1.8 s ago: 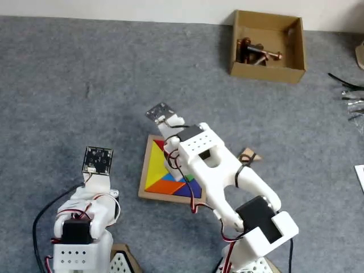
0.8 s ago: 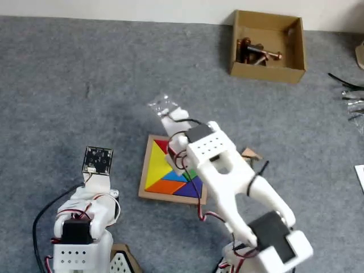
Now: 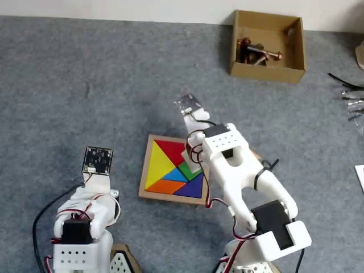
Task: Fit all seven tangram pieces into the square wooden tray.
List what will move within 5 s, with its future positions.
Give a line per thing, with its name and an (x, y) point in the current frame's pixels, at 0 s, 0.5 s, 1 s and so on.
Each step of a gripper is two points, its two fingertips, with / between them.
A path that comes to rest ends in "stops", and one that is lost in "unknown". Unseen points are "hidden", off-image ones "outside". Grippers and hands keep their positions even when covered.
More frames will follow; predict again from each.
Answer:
small tan wooden triangle: (249, 155) (249, 155) (249, 155) (249, 155) (249, 155) (249, 155) (249, 156) (249, 157) (242, 155) (229, 150) (228, 148)
right gripper: (193, 171)/(198, 169) (181, 179)/(185, 176) (180, 179)/(185, 176) (221, 162)/(225, 160) (248, 152)/(253, 151) (253, 156)/(259, 155) (252, 162)/(259, 161) (254, 162)/(260, 161) (248, 157)/(254, 156) (231, 145)/(237, 144) (222, 140)/(230, 139)

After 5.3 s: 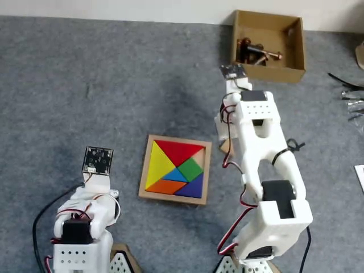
small tan wooden triangle: (228, 148) (228, 148) (227, 150) (226, 152) (224, 152) (223, 152) (223, 152) (221, 153) (217, 147) (202, 150) (200, 159)
right gripper: (222, 140)/(233, 138) (216, 146)/(233, 143) (215, 150)/(233, 146) (214, 154)/(233, 150) (213, 155)/(229, 150) (211, 155)/(227, 150) (211, 154)/(227, 150) (214, 154)/(226, 151) (210, 148)/(222, 145) (198, 153)/(209, 149) (195, 164)/(205, 159)

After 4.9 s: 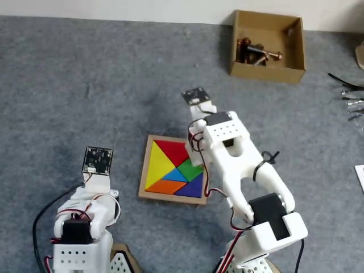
right gripper: (195, 164)/(205, 159) (195, 165)/(206, 160) (195, 165)/(206, 160) (189, 165)/(204, 160) (188, 166)/(203, 160) (189, 163)/(201, 159) (190, 161)/(199, 157) (192, 161)/(199, 158) (194, 162)/(200, 160) (195, 164)/(200, 162) (185, 174)/(190, 171)

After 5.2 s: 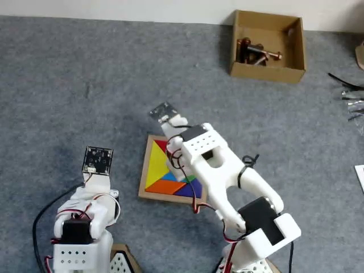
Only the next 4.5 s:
right gripper: (180, 180)/(184, 177) (182, 175)/(187, 172) (218, 158)/(224, 156) (248, 158)/(255, 156) (245, 169)/(252, 166) (237, 181)/(243, 178) (235, 189)/(241, 188) (235, 191)/(242, 191) stops

